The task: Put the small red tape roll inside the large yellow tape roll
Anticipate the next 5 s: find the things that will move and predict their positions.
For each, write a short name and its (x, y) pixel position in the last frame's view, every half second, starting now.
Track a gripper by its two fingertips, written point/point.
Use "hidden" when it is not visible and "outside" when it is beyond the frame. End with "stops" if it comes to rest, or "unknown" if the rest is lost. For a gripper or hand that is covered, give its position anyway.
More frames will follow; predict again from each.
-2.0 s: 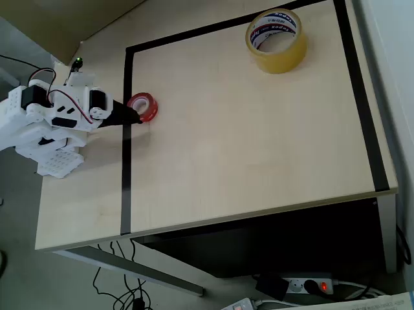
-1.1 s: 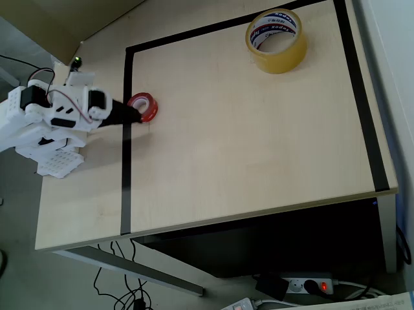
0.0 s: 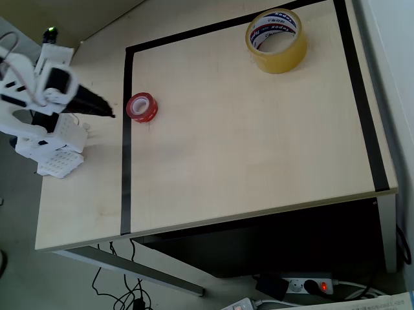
gripper: (113, 114)/(113, 114) (143, 104)/(143, 104) (135, 88)/(136, 88) (123, 91)/(124, 90) (107, 103)/(112, 98) (112, 108)/(127, 94) (124, 116)/(139, 103) (134, 116)/(145, 106) (128, 115)/(136, 107) (113, 112)/(122, 104) (125, 121)/(134, 114)

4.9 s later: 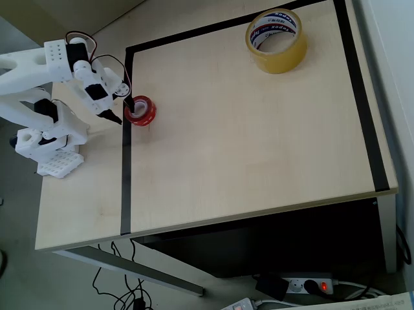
small red tape roll: (140, 111) (157, 108) (175, 97) (142, 78) (144, 63) (201, 53) (258, 43) (257, 10) (259, 19) (267, 37) (272, 43)
gripper: (124, 121)/(132, 114) (151, 121)/(155, 117) (170, 108)/(174, 104) (156, 67)/(158, 61) (132, 61)/(134, 55) (212, 32)/(214, 26) (257, 58)/(260, 52) (260, 15)/(261, 8) (263, 42)/(265, 36) (253, 46)/(264, 26) (224, 74)/(224, 74)

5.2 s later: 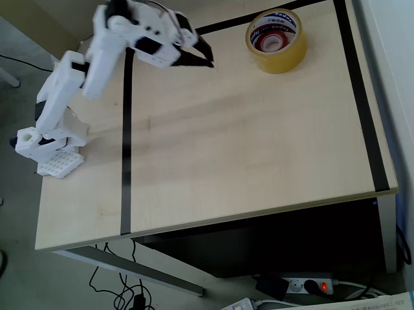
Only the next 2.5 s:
gripper: (213, 63)/(213, 63) (134, 53)/(134, 53) (122, 101)/(122, 101) (131, 119)/(131, 119) (140, 126)/(140, 126) (140, 122)/(140, 122)

